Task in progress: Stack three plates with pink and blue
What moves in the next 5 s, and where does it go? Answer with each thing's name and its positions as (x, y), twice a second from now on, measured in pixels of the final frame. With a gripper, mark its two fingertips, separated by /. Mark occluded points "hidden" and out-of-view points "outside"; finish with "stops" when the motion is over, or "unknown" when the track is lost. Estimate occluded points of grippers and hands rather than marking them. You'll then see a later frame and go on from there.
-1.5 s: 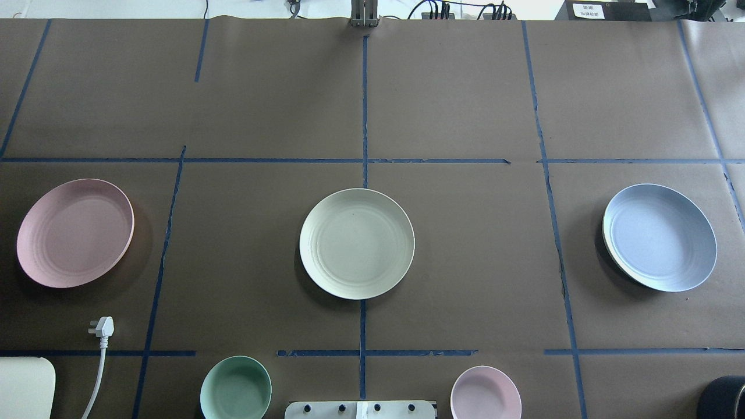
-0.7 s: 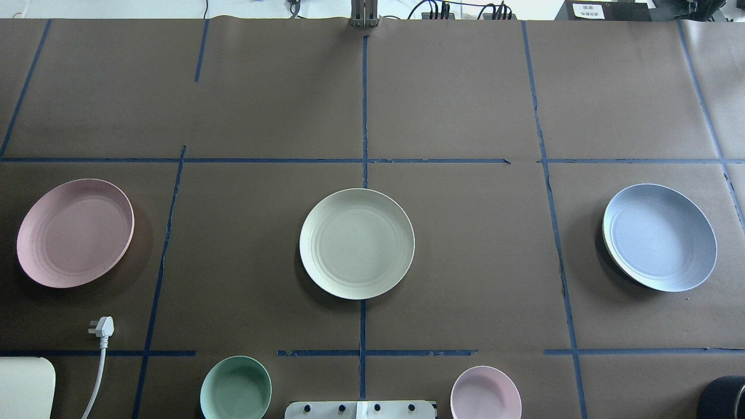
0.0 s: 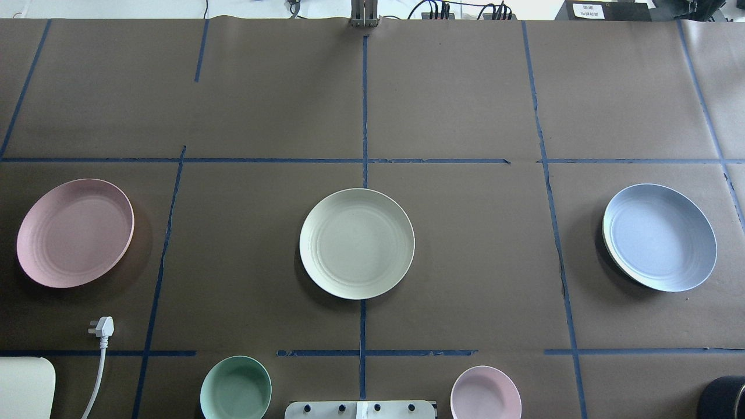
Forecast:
pink plate: (76, 233) (76, 233) (76, 233) (82, 232) (89, 230) (115, 220) (237, 206) (338, 234) (359, 248) stops
robot's left gripper: outside outside outside outside/(33, 230) (16, 233)/(42, 234) (53, 220)/(55, 220) (185, 196)/(187, 196) (296, 240)/(298, 240) (303, 245)/(305, 245) (272, 223)/(308, 222) (264, 216)/(302, 214)
robot's right gripper: outside outside outside outside outside outside outside outside outside outside (718, 224)/outside

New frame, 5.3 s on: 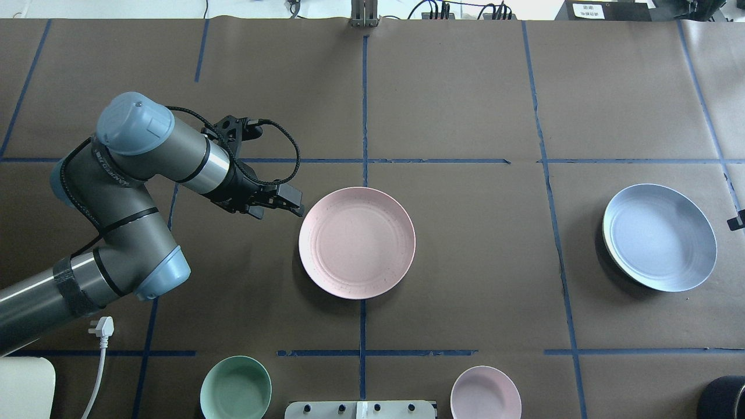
blue plate: (660, 237) (660, 237) (645, 236) (549, 225) (435, 218) (375, 238) (353, 243) stops
robot's left gripper: (264, 216)/(302, 213) (263, 214)/(302, 211) (264, 214)/(302, 210) (260, 215)/(299, 210) (249, 198)/(288, 192) (243, 188)/(282, 181) (243, 186)/(282, 179) (241, 185)/(280, 178) (183, 172)/(221, 168) (51, 136)/(93, 147) outside
robot's right gripper: (685, 229)/(715, 228) (676, 236)/(702, 236) (680, 235)/(683, 235) (602, 219)/(604, 219) (478, 216)/(480, 216) (421, 237)/(423, 237) (404, 243)/(406, 243) (402, 233)/(421, 236) (481, 184)/(518, 195) (618, 172)/(657, 172) (740, 177)/outside

